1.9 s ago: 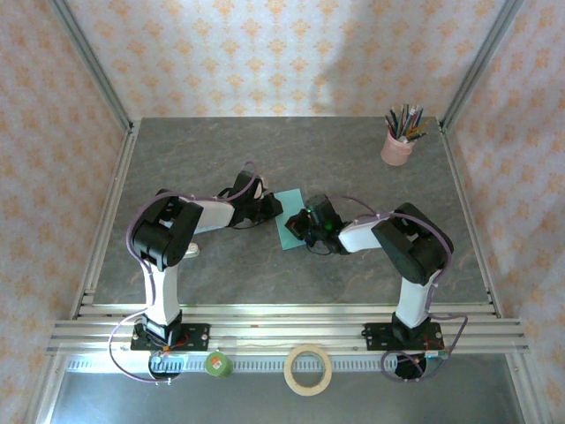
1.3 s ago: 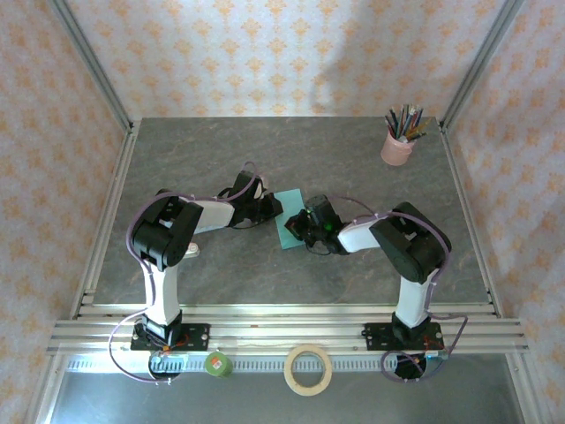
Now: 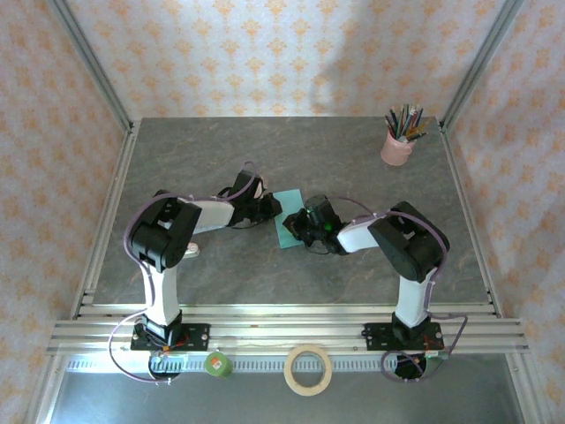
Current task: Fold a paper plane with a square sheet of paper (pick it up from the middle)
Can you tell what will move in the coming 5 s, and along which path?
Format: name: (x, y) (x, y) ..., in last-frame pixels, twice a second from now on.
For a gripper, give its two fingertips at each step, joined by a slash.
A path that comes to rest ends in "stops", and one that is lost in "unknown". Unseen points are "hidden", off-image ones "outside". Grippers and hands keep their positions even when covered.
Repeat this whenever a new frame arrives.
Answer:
robot's left gripper: (279, 211)/(281, 210) (261, 194)/(265, 191) (275, 211)/(275, 211) (280, 222)/(281, 222) (278, 223)/(278, 223) (279, 222)/(279, 221) (280, 220)/(280, 220) (279, 225)/(280, 225) (286, 234)/(287, 233) stops

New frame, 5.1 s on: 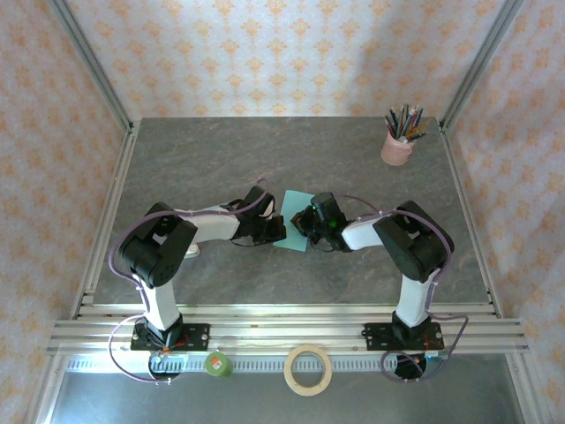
robot's left gripper: (284, 236)/(285, 236) (274, 245)/(274, 245) (263, 240)/(264, 240) (277, 238)/(277, 238) (274, 241)/(275, 241) (275, 240)/(275, 240) (277, 239)/(278, 239) (275, 240)/(275, 240) (276, 239)/(276, 239) (278, 220)/(284, 217) (275, 223)/(279, 221)
robot's right gripper: (293, 223)/(293, 223) (291, 225)/(291, 225) (290, 226)/(290, 226) (290, 225)/(290, 225) (286, 223)/(286, 223) (287, 231)/(287, 231) (287, 231)/(287, 231) (292, 228)/(292, 228) (316, 212)/(316, 212) (311, 216)/(316, 222) (302, 219)/(306, 225)

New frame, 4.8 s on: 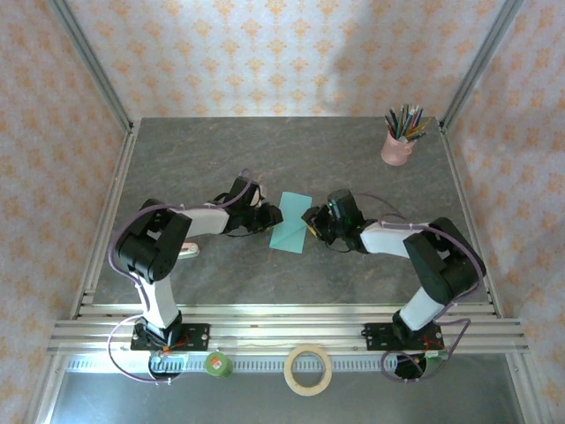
teal sheet of paper: (291, 223) (291, 222) (291, 221) (290, 221) (291, 221) (284, 195) (275, 178) (271, 176) stops
robot's left gripper: (277, 222)/(282, 219) (275, 223)/(279, 221) (273, 223)/(275, 222) (274, 223)/(276, 222) (273, 223)/(275, 221) (254, 192)/(263, 184) (253, 193)/(260, 178) (263, 190)/(266, 181) (263, 187)/(265, 183) (264, 187)/(265, 185) (262, 188)/(262, 188)
robot's right gripper: (304, 218)/(309, 225) (301, 223)/(305, 229) (299, 225)/(303, 230) (297, 219)/(299, 222) (294, 224)/(296, 225) (290, 197)/(290, 197) (281, 178)/(281, 178) (276, 177)/(276, 177) (281, 176)/(281, 176) (282, 176)/(283, 177) (292, 177)/(297, 182)

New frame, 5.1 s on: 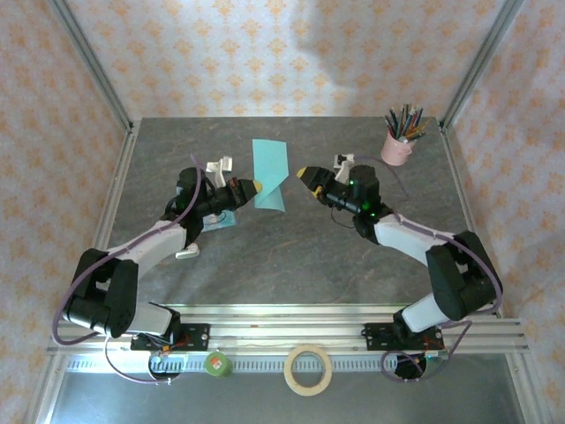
teal sheet of paper: (270, 173) (242, 161) (270, 183) (282, 202) (283, 208) (282, 210) (282, 214) stops
robot's left gripper: (261, 186)/(261, 186) (241, 174)/(242, 174) (258, 195)/(259, 195) (284, 215)/(293, 219) (250, 191)/(272, 188) (232, 196)/(256, 187) (237, 203)/(260, 192) (244, 225)/(262, 212) (256, 235)/(264, 228) (262, 235)/(267, 231) (268, 232)/(273, 227)
robot's right gripper: (299, 174)/(305, 181) (329, 168)/(340, 179) (347, 174)/(359, 188) (360, 176)/(371, 191) (318, 192)/(326, 199) (280, 220)/(283, 221) (282, 228)/(286, 229) (285, 219)/(289, 220) (291, 221)/(294, 222) stops

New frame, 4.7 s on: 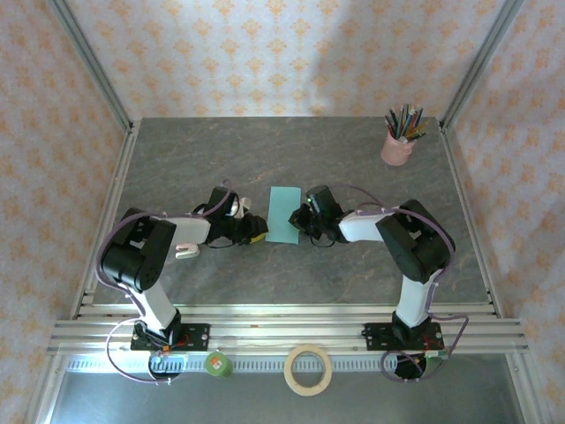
teal sheet of paper: (283, 215) (283, 214) (283, 214) (283, 214) (282, 213) (280, 212) (278, 211) (279, 212) (277, 213) (274, 216) (273, 223)
robot's left gripper: (264, 235)/(269, 231) (270, 228)/(275, 224) (271, 221)/(274, 218) (271, 220)/(271, 220) (268, 217)/(268, 217) (266, 217)/(267, 217) (266, 217)/(267, 217) (268, 219)/(268, 219) (266, 221)/(268, 219) (257, 202)/(262, 196) (276, 214)/(280, 213)
robot's right gripper: (292, 221)/(294, 222) (292, 221)/(294, 222) (292, 221)/(294, 222) (291, 218)/(294, 220) (293, 196)/(308, 198) (278, 229)/(294, 218) (271, 241)/(284, 227) (273, 232)/(282, 222) (273, 230)/(275, 228) (270, 238)/(270, 238) (273, 247)/(273, 247)

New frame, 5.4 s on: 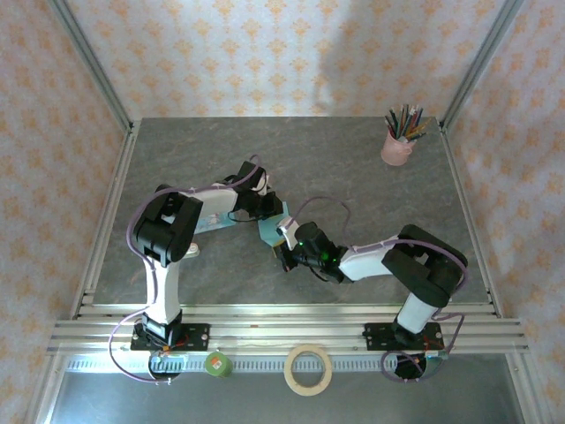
robot's left gripper: (278, 213)/(282, 212) (278, 214)/(282, 213) (279, 214)/(283, 213) (280, 214)/(283, 213) (269, 210)/(274, 208) (269, 213)/(272, 212) (269, 213)/(271, 212) (269, 212)/(272, 211) (266, 205)/(271, 203) (263, 216)/(266, 215) (268, 222)/(269, 221)
robot's right gripper: (275, 247)/(275, 247) (281, 237)/(281, 237) (283, 238)/(283, 238) (284, 238)/(284, 238) (284, 238)/(284, 238) (284, 238)/(284, 238) (284, 238)/(284, 238) (282, 236)/(282, 236) (281, 236)/(281, 236) stops

